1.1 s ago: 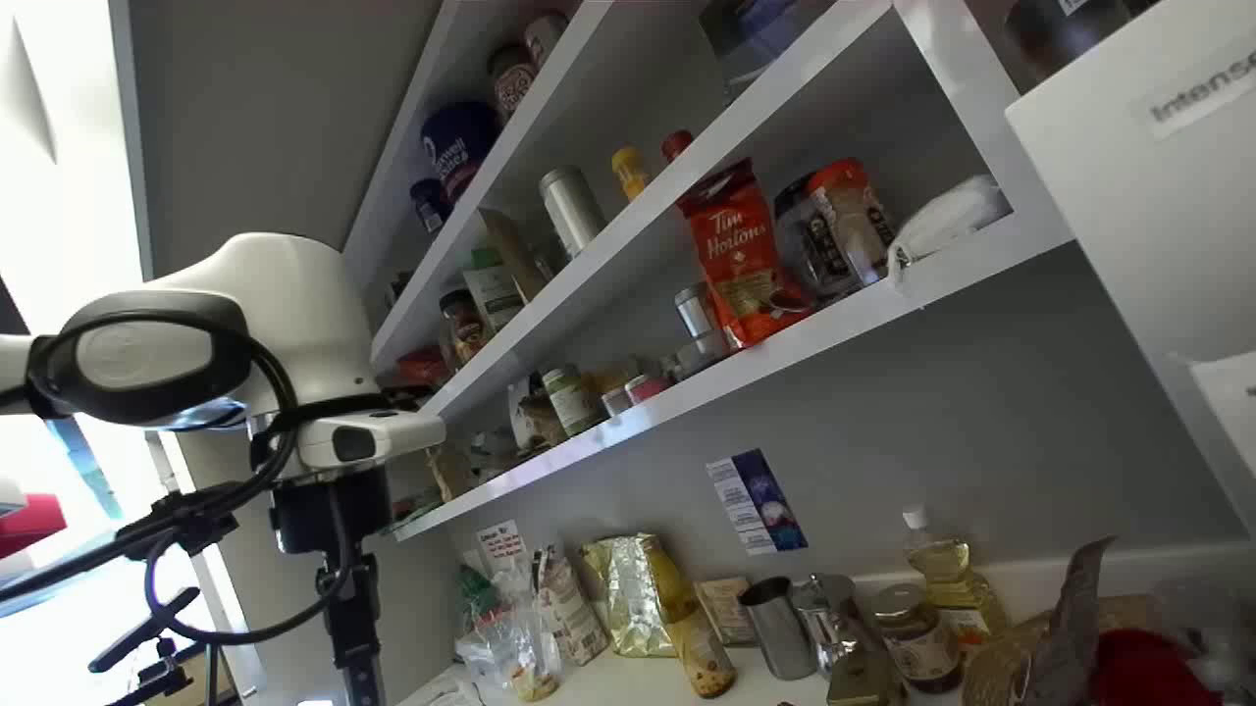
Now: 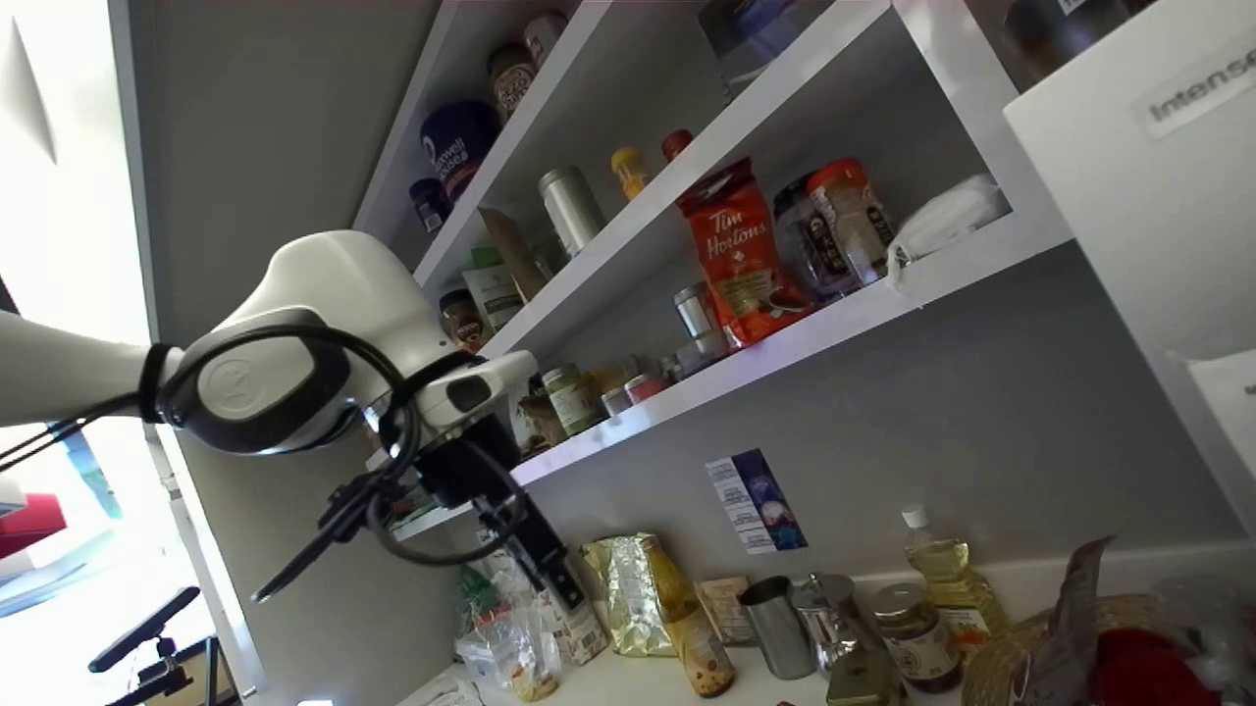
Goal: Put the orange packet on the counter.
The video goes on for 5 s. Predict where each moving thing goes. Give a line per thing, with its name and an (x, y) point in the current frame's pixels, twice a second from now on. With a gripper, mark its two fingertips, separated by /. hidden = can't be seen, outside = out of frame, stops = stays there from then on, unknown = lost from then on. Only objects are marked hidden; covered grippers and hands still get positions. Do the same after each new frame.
orange Tim Hortons packet: (742, 257) (742, 257) (742, 257) (742, 257) (742, 257) (738, 259) (734, 262) (672, 336) (573, 457) (515, 549) (503, 606)
gripper: (582, 610)/(553, 589) (671, 411)/(635, 426) (709, 317)/(673, 342) (715, 256)/(679, 288) (752, 266)/(713, 294) (752, 294)/(733, 304) (749, 296)/(748, 296) (689, 316)/(688, 317) (567, 464)/(566, 464) (467, 615)/(466, 615) (424, 698)/(423, 698)

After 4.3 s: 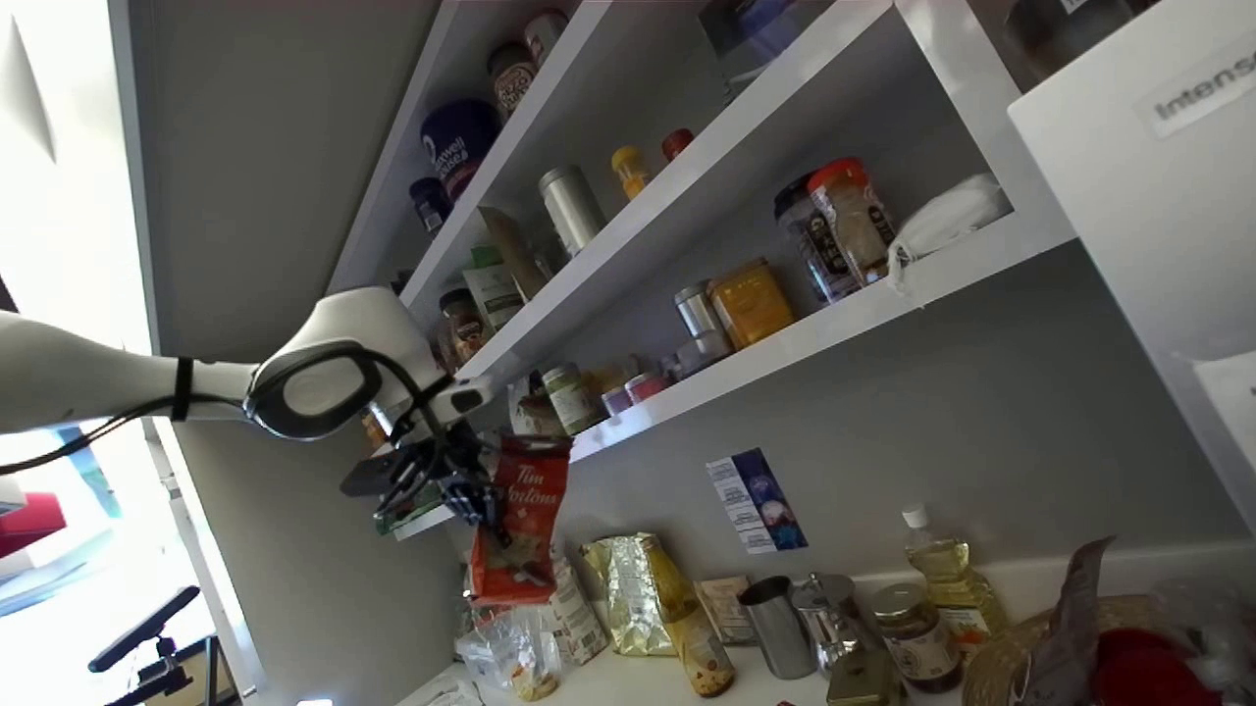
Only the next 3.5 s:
orange Tim Hortons packet: (520, 522) (508, 579) (496, 637) (487, 683) (490, 686) (496, 684) stops
gripper: (513, 548)/(512, 548) (436, 666)/(435, 666) outside outside outside outside outside outside

